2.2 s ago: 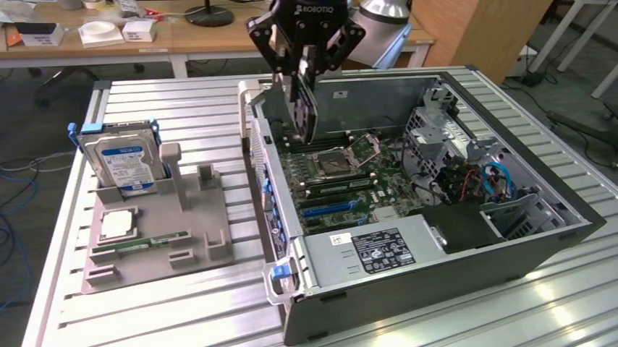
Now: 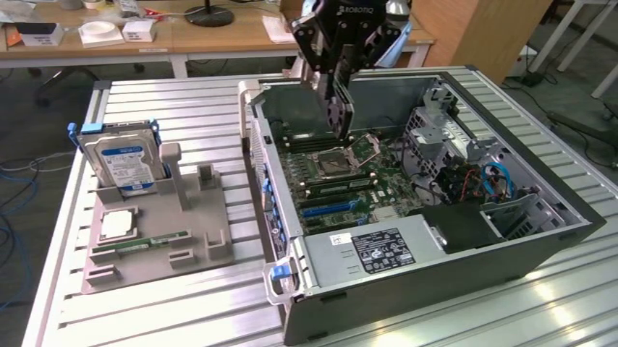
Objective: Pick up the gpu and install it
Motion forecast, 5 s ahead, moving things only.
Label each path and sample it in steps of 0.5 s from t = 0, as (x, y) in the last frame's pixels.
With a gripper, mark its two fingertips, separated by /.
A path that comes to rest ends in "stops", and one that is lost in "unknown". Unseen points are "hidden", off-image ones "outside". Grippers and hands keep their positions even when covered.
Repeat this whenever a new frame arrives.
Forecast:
graphics card: (334, 94) (342, 94) (349, 93) (356, 93) (363, 92) (370, 92) (376, 92) (381, 91) (385, 91) (390, 91) (394, 91)
gripper: (337, 97)/(326, 97) (344, 96)/(333, 97) (351, 95)/(340, 96) (358, 95)/(347, 96) (364, 94)/(353, 95) (371, 94)/(361, 95) (378, 93)/(367, 94) (385, 93)/(374, 94) (392, 92)/(382, 93) (399, 92)/(389, 92) (400, 92)/(390, 92)

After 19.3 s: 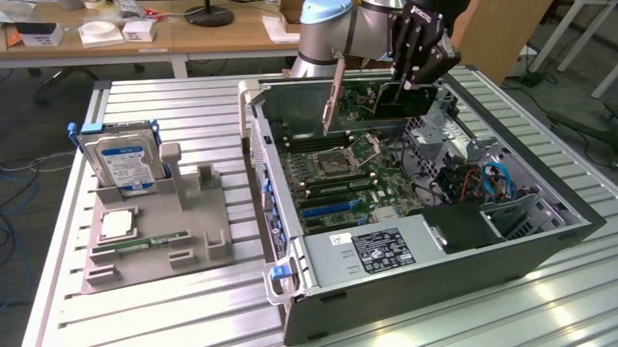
graphics card: (380, 99) (380, 100) (380, 100) (380, 102) (379, 104) (379, 106) (379, 107) (379, 109) stops

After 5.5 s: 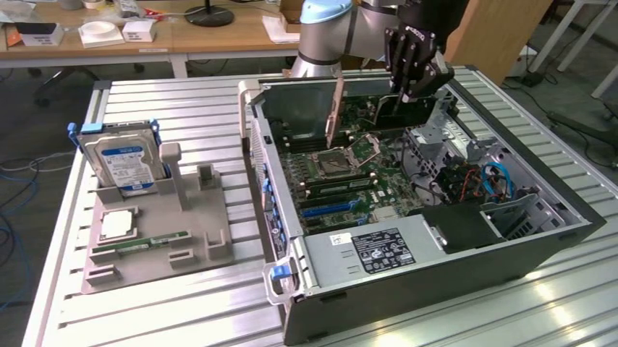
graphics card: (379, 113) (377, 113) (374, 114) (372, 115) (370, 115) (369, 116) (369, 117) (368, 118) (367, 120) stops
gripper: (394, 107)/(399, 114) (392, 107)/(398, 114) (390, 108)/(395, 114) (387, 108)/(392, 115) (386, 110)/(391, 116) (385, 111)/(390, 117) (385, 112)/(390, 119) (384, 113)/(389, 120) (383, 115)/(388, 121) stops

